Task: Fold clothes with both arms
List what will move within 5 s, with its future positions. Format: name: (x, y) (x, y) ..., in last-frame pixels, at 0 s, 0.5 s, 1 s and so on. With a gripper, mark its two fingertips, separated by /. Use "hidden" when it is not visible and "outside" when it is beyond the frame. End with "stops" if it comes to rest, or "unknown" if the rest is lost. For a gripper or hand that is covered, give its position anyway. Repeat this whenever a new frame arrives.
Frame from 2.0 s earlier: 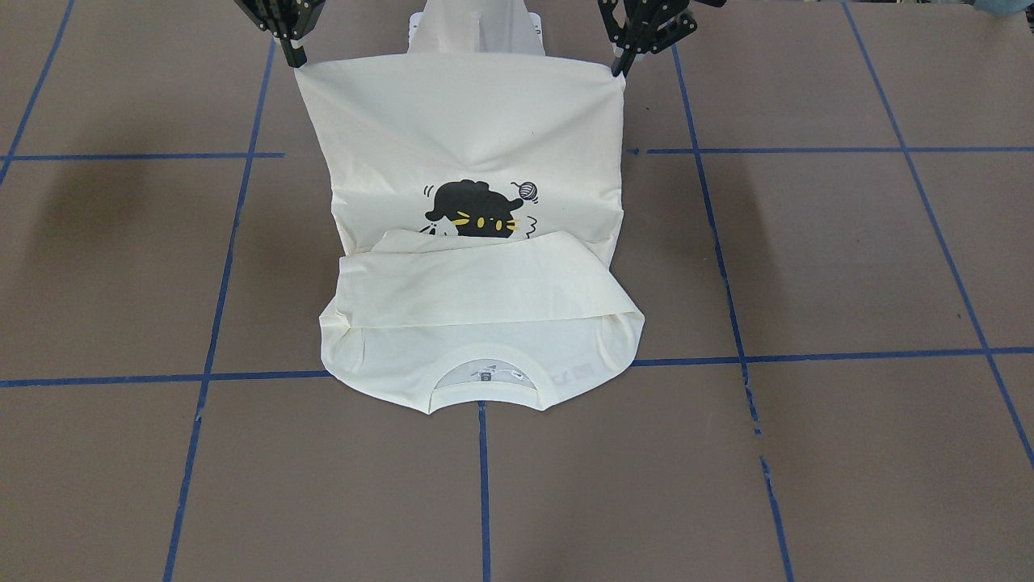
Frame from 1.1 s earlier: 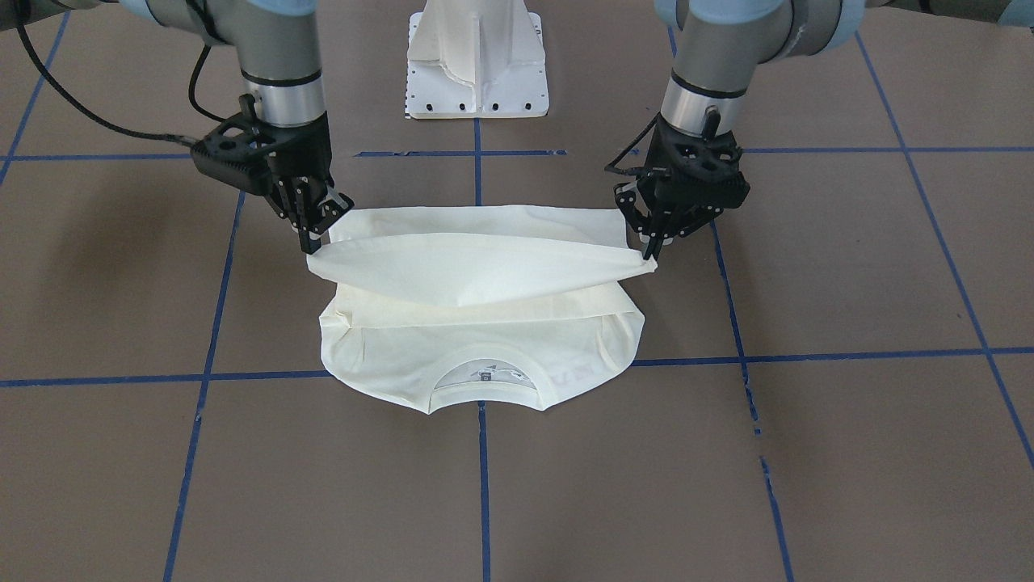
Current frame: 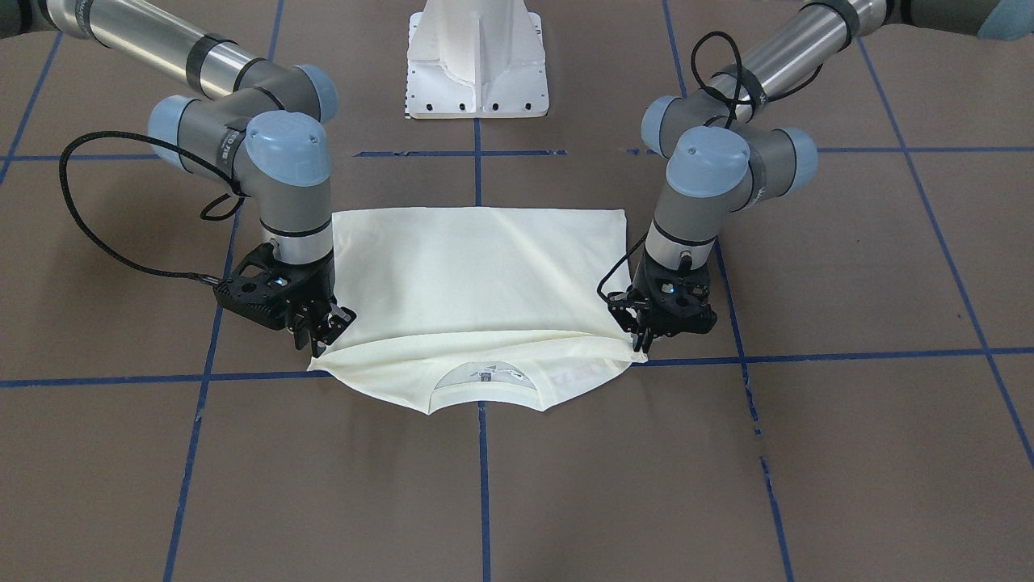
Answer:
white T-shirt with cat print: (480, 301) (480, 302) (480, 302) (480, 302) (480, 302) (480, 302) (480, 302) (480, 302) (489, 308) (501, 315) (515, 327)
robot's left gripper: (642, 349)/(637, 348) (667, 310)/(623, 296) (660, 236)/(611, 218) (623, 211)/(598, 203) (624, 211)/(599, 203) (626, 214)/(601, 206) (629, 218)/(606, 212) (628, 220)/(605, 214) (620, 221)/(605, 216) (624, 229)/(623, 229) (685, 300)/(684, 300)
robot's right gripper: (314, 351)/(308, 348) (324, 341)/(267, 326) (319, 330)/(259, 318) stops

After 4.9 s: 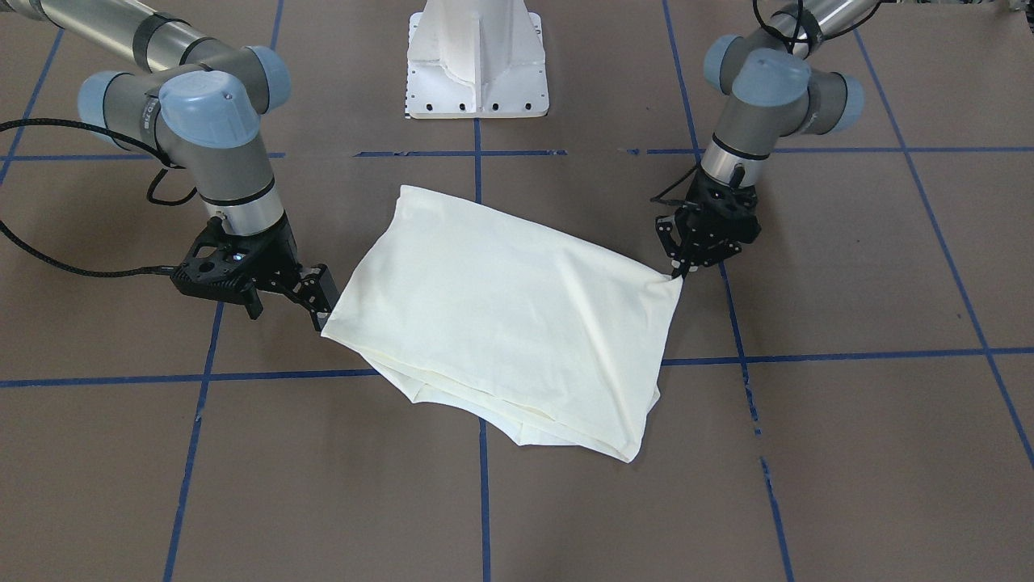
white T-shirt with cat print: (512, 322) (528, 354) (544, 387) (553, 404) (553, 404) (553, 404) (553, 404) (553, 404) (539, 396) (505, 370) (473, 336)
robot's left gripper: (677, 284)/(676, 284) (702, 423)/(701, 422) (701, 508)/(696, 507) (739, 480)/(688, 465) (752, 456)/(685, 434) (752, 454)/(686, 432) (753, 453)/(688, 432) (755, 452)/(689, 431) (753, 451)/(687, 431) (745, 449)/(680, 427) (711, 432)/(649, 410)
robot's right gripper: (320, 327)/(260, 316) (320, 326)/(261, 315) (328, 316)/(269, 307) (384, 315)/(330, 303) (445, 321)/(396, 308) (454, 323)/(412, 311) (450, 323)/(413, 312) (437, 322)/(428, 319) (432, 319)/(430, 318) (396, 277)/(395, 277) (380, 235)/(377, 234)

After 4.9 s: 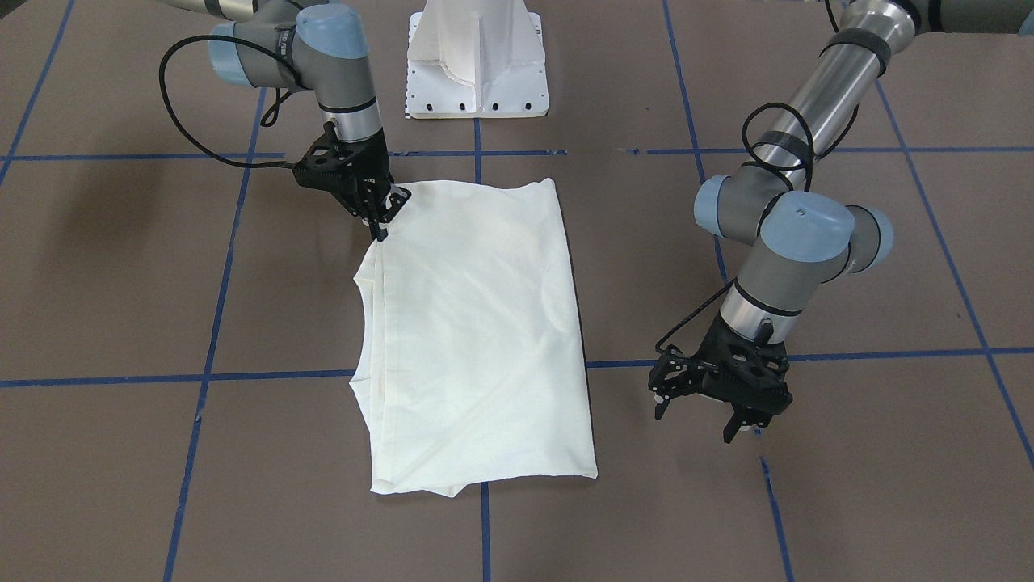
robot's left gripper: (720, 437)/(658, 415) (657, 357)/(601, 337) (608, 231)/(562, 214) (566, 189)/(539, 184) (553, 181)/(530, 179) (551, 182)/(529, 180) (555, 182)/(532, 181) (553, 184)/(533, 183) (548, 184)/(534, 184) (538, 182)/(537, 181) (531, 178)/(530, 178)
robot's right gripper: (381, 239)/(379, 239) (386, 216)/(358, 212) (385, 190)/(338, 189) (384, 189)/(337, 188) (383, 190)/(336, 189) (383, 189)/(337, 189) (383, 190)/(336, 189) (383, 190)/(336, 189) (383, 191)/(336, 190) (388, 194)/(344, 190) (398, 212)/(365, 203)

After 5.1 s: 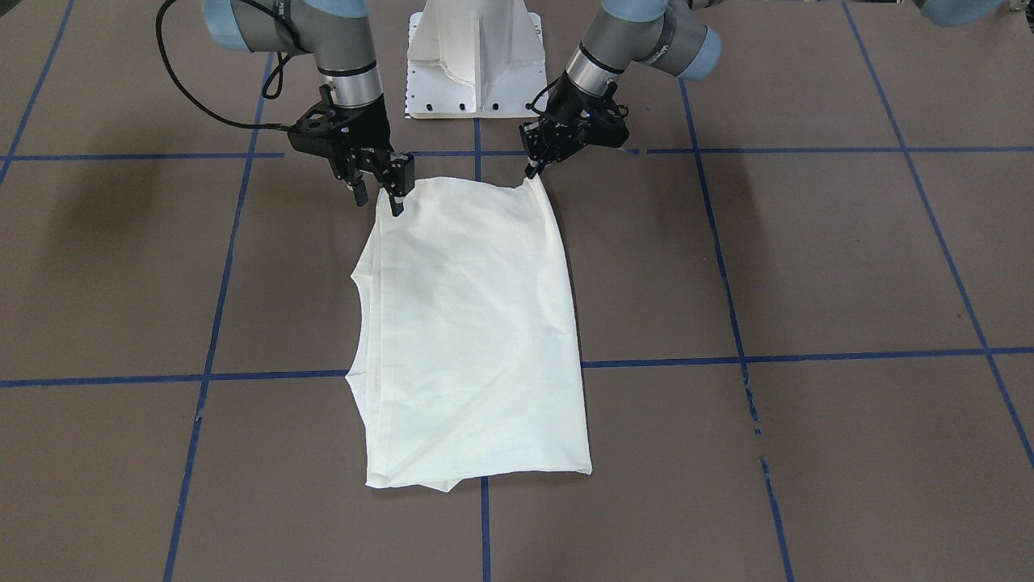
white T-shirt with cat print: (470, 333) (470, 333) (470, 333) (470, 333) (470, 333) (470, 333) (470, 333) (471, 326) (473, 314) (472, 296) (471, 277)
robot's left gripper: (530, 178)/(529, 178) (527, 176)/(526, 176) (527, 176)/(526, 176) (526, 174)/(525, 174) (527, 174)/(526, 174) (526, 174)/(526, 174) (526, 174)/(525, 174) (526, 173)/(525, 173) (524, 144)/(523, 144) (536, 74)/(534, 74) (536, 98)/(535, 98)
robot's right gripper: (397, 214)/(365, 206) (389, 230)/(358, 220) (391, 232)/(364, 223) (396, 234)/(373, 227) (387, 234)/(375, 230) (390, 235)/(370, 229) (390, 234)/(372, 229) (385, 231)/(384, 230) (387, 214)/(385, 214) (379, 139)/(378, 139) (372, 164)/(371, 163)

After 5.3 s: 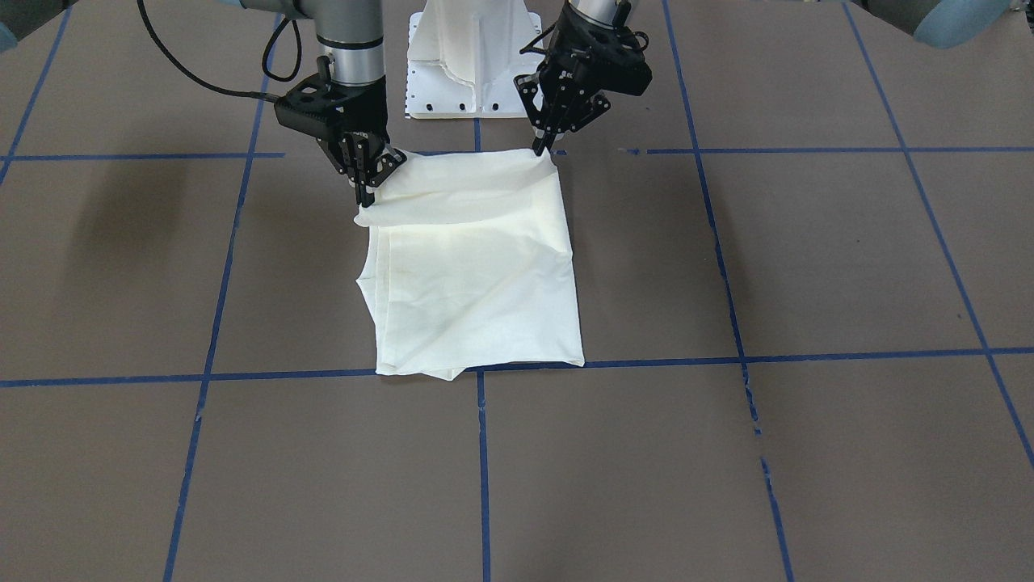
white T-shirt with cat print: (470, 264) (473, 286) (474, 303) (473, 304) stops
robot's left gripper: (539, 154)/(538, 154) (551, 218)/(550, 218) (555, 274)/(553, 274) (567, 309)/(566, 310) (564, 338)/(562, 338) (588, 351)/(552, 347) (639, 360)/(578, 343) stops
robot's right gripper: (367, 205)/(366, 204) (368, 270)/(367, 269) (381, 307)/(380, 306) (379, 313)/(377, 312) (378, 313)/(376, 312) (386, 319)/(360, 310) (422, 291)/(365, 279) (431, 291)/(373, 282) (425, 307)/(372, 301) (395, 321)/(384, 320) (382, 331)/(378, 330)

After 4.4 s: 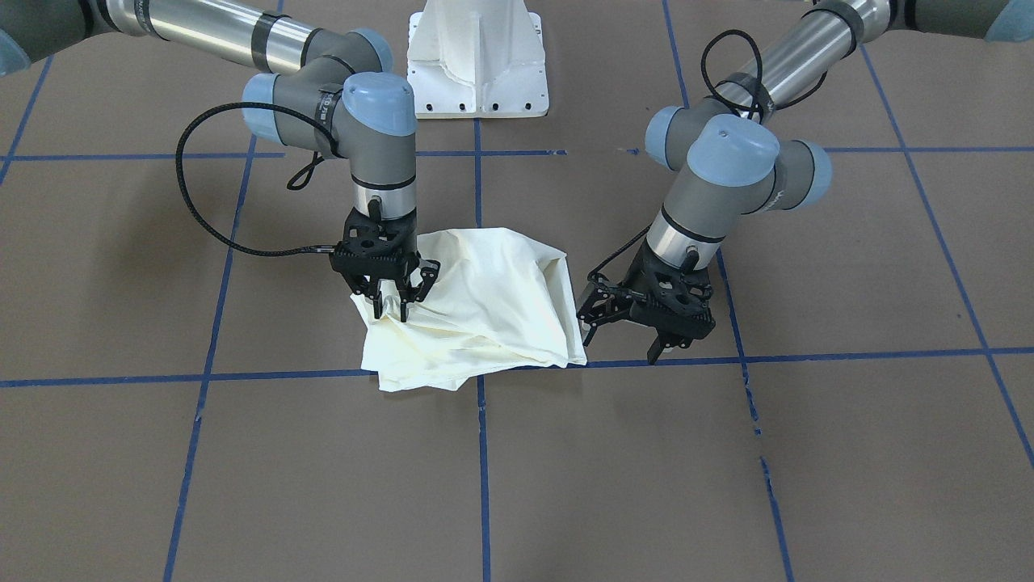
robot's left gripper: (646, 360)/(587, 342) (645, 359)/(586, 341) (644, 358)/(585, 341) (628, 347)/(571, 327) (573, 294)/(528, 262) (555, 277)/(516, 241) (558, 288)/(521, 261) (537, 267)/(502, 240) (525, 247)/(492, 216) (522, 234)/(491, 202) (535, 209)/(507, 173)
robot's right gripper: (403, 319)/(380, 316) (387, 324)/(384, 324) (378, 355)/(372, 354) (400, 372)/(350, 367) (365, 376)/(299, 374) (350, 371)/(283, 371) (346, 369)/(279, 368) stops

